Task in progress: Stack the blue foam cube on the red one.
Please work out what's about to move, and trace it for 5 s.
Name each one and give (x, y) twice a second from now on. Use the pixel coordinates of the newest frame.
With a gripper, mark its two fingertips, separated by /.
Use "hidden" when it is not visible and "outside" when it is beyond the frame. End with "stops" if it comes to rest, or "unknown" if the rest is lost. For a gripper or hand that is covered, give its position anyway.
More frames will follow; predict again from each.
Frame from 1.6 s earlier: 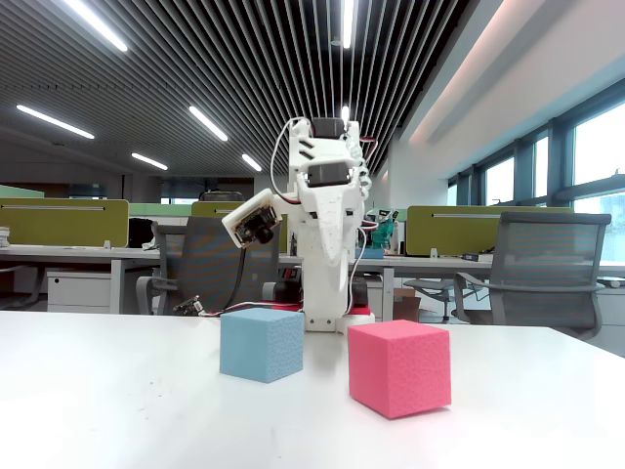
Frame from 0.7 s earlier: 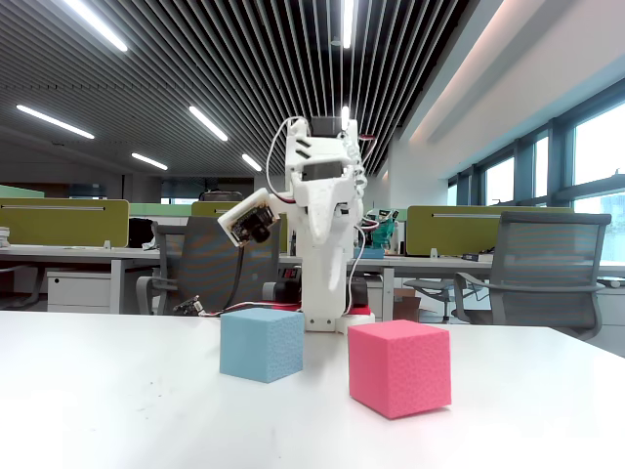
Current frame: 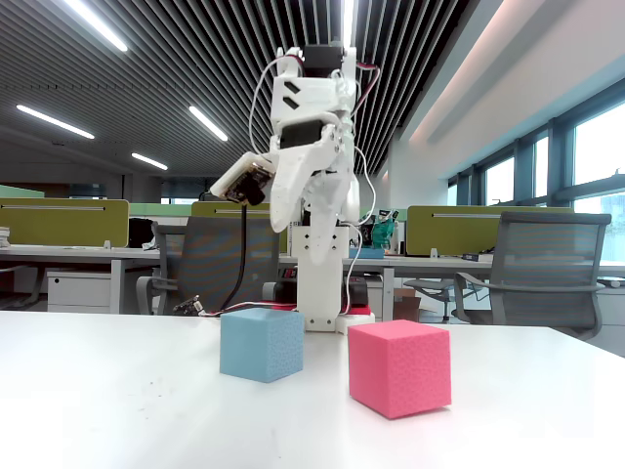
blue foam cube: (262, 344) (262, 344) (262, 344) (263, 342) (265, 337) (261, 231) (326, 159) (392, 206) (401, 269) (405, 293) (398, 290)
white robot gripper: (278, 230)/(318, 262) (247, 273)/(301, 291) (215, 316)/(284, 320) (223, 334)/(285, 330) (237, 332)/(289, 327) (232, 217)/(288, 226) (305, 133)/(339, 159) (379, 187)/(387, 203) (391, 260)/(393, 264) (395, 286)/(397, 287) (389, 283)/(393, 284)

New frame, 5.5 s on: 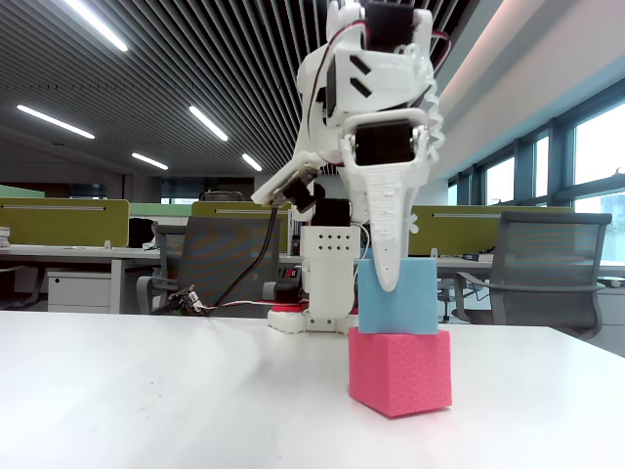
white robot gripper: (388, 289)/(392, 290) (372, 254)/(390, 275) (378, 144)/(391, 202) (340, 143)/(351, 188) (325, 212)/(333, 243) (318, 248)/(324, 275) (314, 259)/(320, 285) (309, 258)/(317, 288) stops

